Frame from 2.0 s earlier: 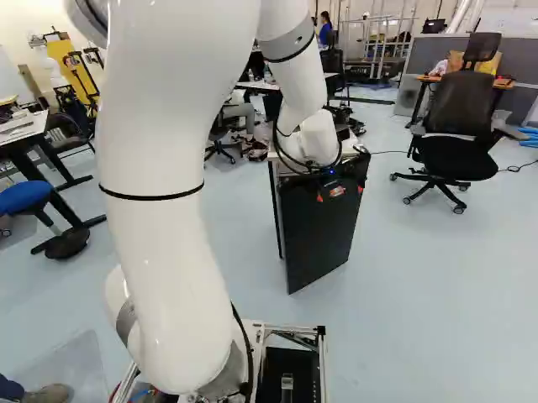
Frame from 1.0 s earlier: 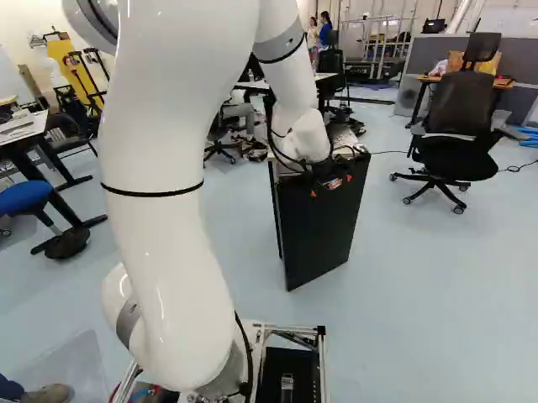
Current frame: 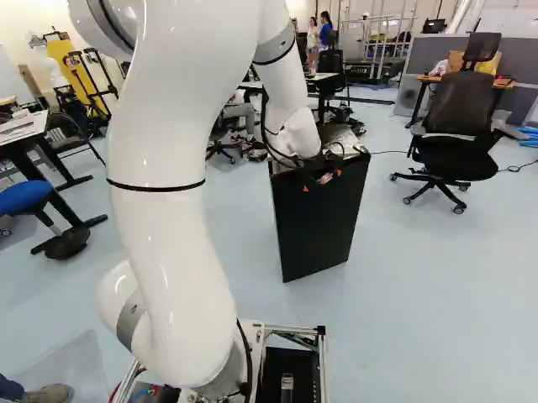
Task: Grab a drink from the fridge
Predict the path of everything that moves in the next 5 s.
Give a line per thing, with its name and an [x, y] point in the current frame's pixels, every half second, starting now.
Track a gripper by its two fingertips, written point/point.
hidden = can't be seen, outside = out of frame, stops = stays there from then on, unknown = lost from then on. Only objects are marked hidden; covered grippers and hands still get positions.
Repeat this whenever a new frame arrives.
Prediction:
robot gripper: [305, 190]/[339, 174] [302, 187]/[335, 172] [298, 185]/[331, 171] [295, 182]/[328, 170] [294, 181]/[328, 169] [294, 178]/[326, 166] [292, 174]/[324, 162] [291, 174]/[324, 161] [290, 174]/[323, 162] [284, 168]/[317, 160] [278, 163]/[311, 158]

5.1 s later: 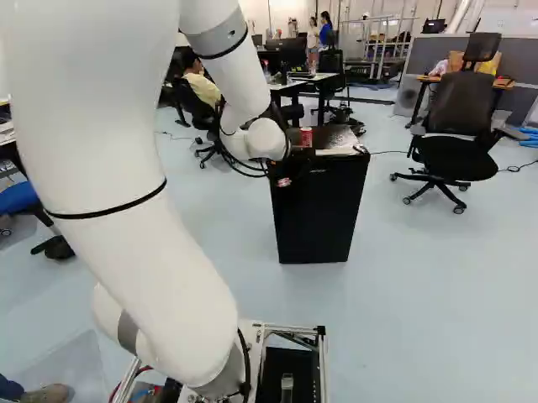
red soda can: [306, 137] [306, 137] [306, 137] [306, 137] [306, 137] [306, 137] [306, 137] [306, 137] [306, 134] [307, 125] [306, 124]
robot gripper: [277, 162]/[310, 157] [279, 144]/[308, 144] [282, 138]/[310, 140] [285, 137]/[314, 140] [289, 136]/[317, 139] [292, 135]/[319, 138] [294, 135]/[319, 138] [297, 134]/[317, 137] [298, 132]/[314, 134] [299, 123]/[315, 126] [299, 123]/[315, 125]

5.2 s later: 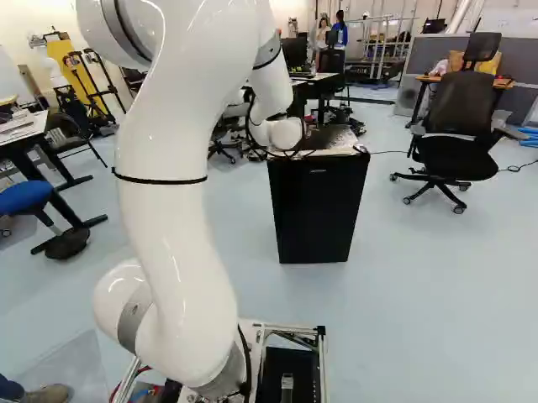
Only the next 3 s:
red soda can: [306, 124] [301, 127] [288, 133] [272, 141] [259, 155] [250, 169] [246, 178]
robot gripper: [298, 123]/[314, 125] [293, 125]/[309, 128] [281, 131]/[298, 133] [264, 139]/[282, 142] [250, 153]/[269, 156] [240, 167]/[262, 169] [236, 176]/[258, 179]

